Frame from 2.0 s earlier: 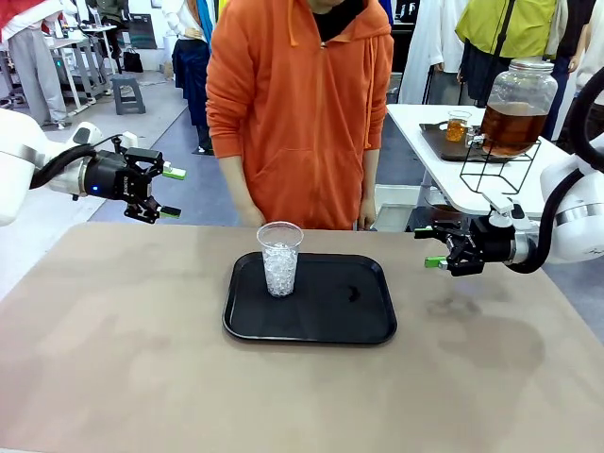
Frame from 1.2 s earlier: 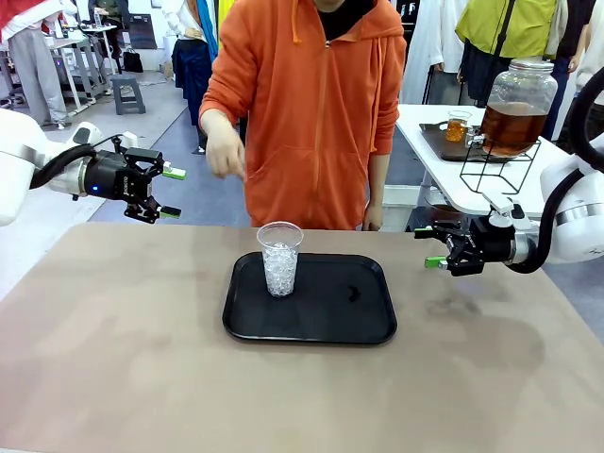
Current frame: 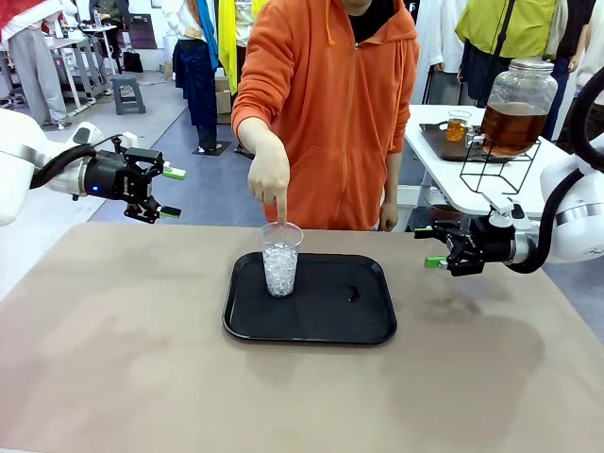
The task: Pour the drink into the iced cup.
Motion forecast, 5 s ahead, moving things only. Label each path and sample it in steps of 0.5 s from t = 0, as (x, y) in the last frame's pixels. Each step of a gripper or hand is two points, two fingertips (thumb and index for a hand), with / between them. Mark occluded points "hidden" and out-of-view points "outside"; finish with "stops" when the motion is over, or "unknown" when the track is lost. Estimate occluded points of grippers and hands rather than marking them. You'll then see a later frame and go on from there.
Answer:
hand on the left: (279, 197)/(282, 226) (274, 195)/(278, 224) (267, 195)/(275, 223) (266, 196)/(273, 223) (265, 197)/(273, 224) (264, 197)/(272, 224) (263, 198)/(272, 225) (265, 200)/(274, 226) (267, 201)/(276, 227) (268, 196)/(273, 217) (264, 179)/(258, 186)
hand on the right: (381, 226)/(387, 230) (376, 225)/(382, 229) (371, 226)/(377, 230) stops
robot's left gripper: (185, 178)/(181, 213) (185, 179)/(183, 207) (182, 204)/(188, 210) (181, 206)/(187, 211) (190, 225)/(197, 209) (214, 237)/(218, 213) (216, 242)/(221, 218) (219, 245)/(224, 222) (235, 258)/(241, 234) (245, 262)/(251, 239) (256, 269)/(263, 246)

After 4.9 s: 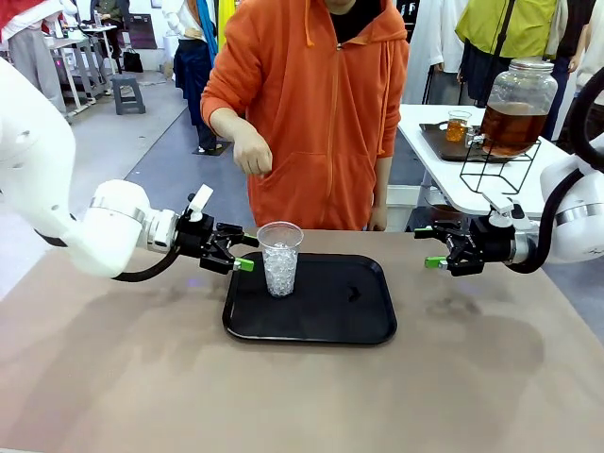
clear plastic cup with ice: (280, 260) (280, 260) (280, 260) (280, 260) (283, 258) (284, 258) (284, 259) (286, 253) (290, 219) (293, 184) (293, 174)
hand on the left: (270, 168)/(264, 174) (240, 224)/(233, 233) (241, 228)/(235, 238) (239, 229)/(233, 239) (237, 229)/(232, 239) (237, 229)/(231, 239) (237, 229)/(231, 239) (239, 229)/(233, 238) (244, 227)/(239, 236) (255, 224)/(249, 234) (271, 201)/(263, 208)
robot's left gripper: (254, 267)/(261, 244) (258, 271)/(266, 248) (263, 273)/(271, 250) (271, 276)/(278, 252) (280, 274)/(287, 250) (286, 277)/(292, 253) (290, 279)/(297, 257) (293, 276)/(299, 257) (299, 238)/(305, 218) (303, 196)/(306, 179) (303, 192)/(305, 177)

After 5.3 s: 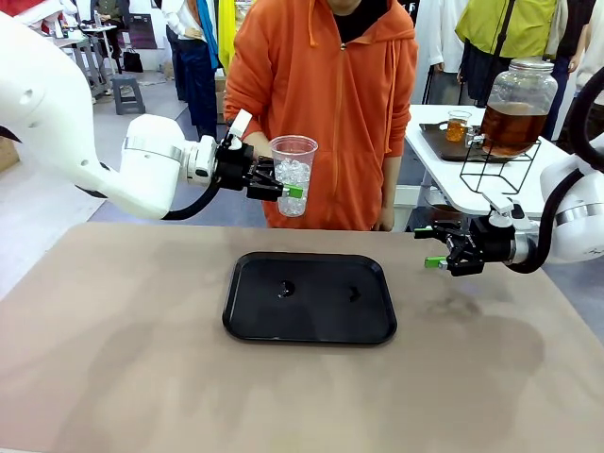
clear plastic cup with ice: (293, 176) (293, 176) (293, 176) (293, 176) (294, 174) (295, 171) (296, 167) (290, 171) (285, 175) (284, 181) (304, 183)
hand on the left: (288, 166)/(278, 171) (325, 115)/(298, 92) (321, 125)/(288, 110) (317, 134)/(279, 129) (315, 138)/(274, 138) (315, 135)/(276, 132) (316, 132)/(278, 126) (310, 136)/(274, 132) (304, 141)/(269, 138) (302, 147)/(271, 145) (321, 148)/(299, 150)
hand on the right: (374, 227)/(380, 231) (376, 226)/(381, 230) (377, 226)/(383, 230) (379, 226)/(385, 230) (380, 226)/(386, 230) (380, 226)/(386, 230) (380, 226)/(386, 229) (379, 225)/(385, 229) (378, 225)/(384, 229) (374, 222)/(380, 225) (372, 212)/(376, 216)
robot's left gripper: (303, 193)/(305, 177) (303, 193)/(305, 177) (303, 193)/(305, 177) (303, 193)/(305, 177) (303, 193)/(305, 177) (302, 193)/(304, 176) (284, 198)/(286, 179) (238, 218)/(241, 196) (201, 236)/(206, 212) (186, 244)/(192, 219) (187, 244)/(194, 219)

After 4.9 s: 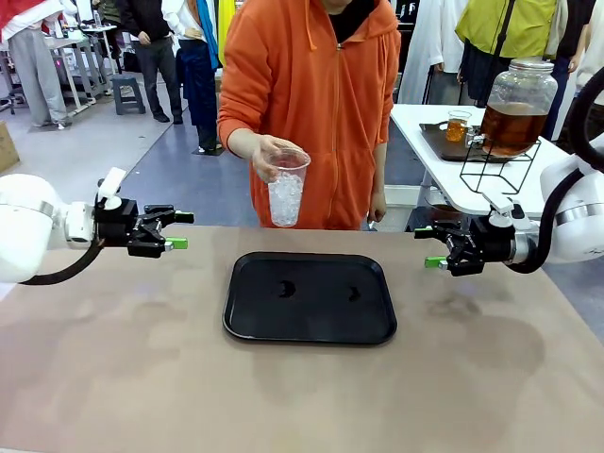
clear plastic cup with ice: (286, 187) (376, 167) (408, 166) (435, 165) (443, 164) (452, 163) (457, 162) stops
hand on the left: (303, 152)/(276, 151) (393, 131)/(391, 148) (438, 126)/(438, 140) (474, 121)/(477, 131) (477, 118)/(480, 123) (480, 115)/(483, 115) (485, 114)/(487, 112) (493, 116)/(495, 119) stops
hand on the right: (369, 218)/(375, 221) (384, 187)/(383, 196) (412, 171)/(420, 172) (435, 158)/(450, 152) (442, 157)/(457, 149) (448, 156)/(463, 146) (452, 155)/(466, 144) stops

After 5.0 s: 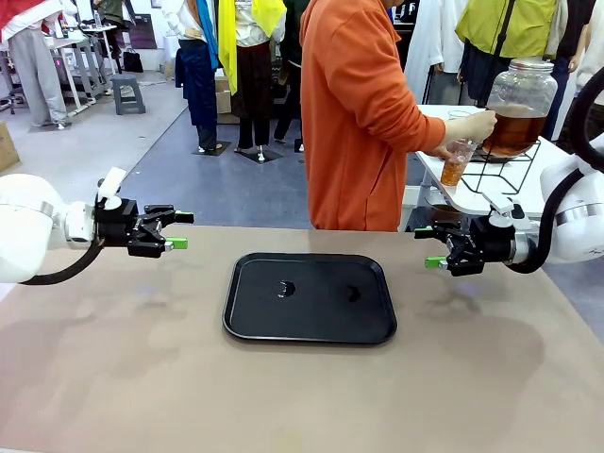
clear plastic cup with ice: (457, 161) (457, 161) (457, 161) (457, 161) (454, 162) (452, 162) (438, 166) (450, 149) (469, 127) (470, 130) (471, 133)
hand on the left: (493, 116)/(495, 120) (491, 116)/(494, 119) (489, 115)/(492, 117) (488, 115)/(490, 116) (481, 116)/(485, 118) (475, 117)/(479, 121) (473, 134)/(479, 139) (460, 148)/(463, 155) (444, 161)/(443, 170) (420, 186)/(418, 194) (396, 210)/(394, 219)
hand on the right: (453, 156)/(467, 144) (452, 156)/(467, 145) (452, 157)/(467, 145) (451, 158)/(466, 145) (449, 156)/(464, 145) (446, 154)/(462, 144) (438, 151)/(451, 144) (452, 139)/(463, 130) (473, 125)/(479, 112) (450, 132)/(457, 122) (427, 140)/(435, 132)

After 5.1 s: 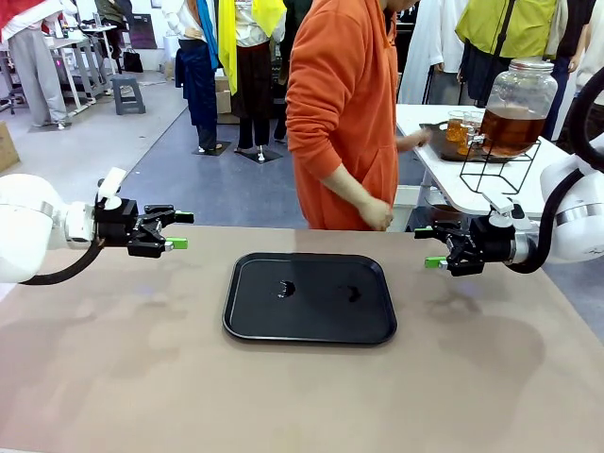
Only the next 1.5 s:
hand on the left: (392, 215)/(389, 224) (375, 222)/(371, 231) (358, 229)/(353, 238) (348, 233)/(342, 243)

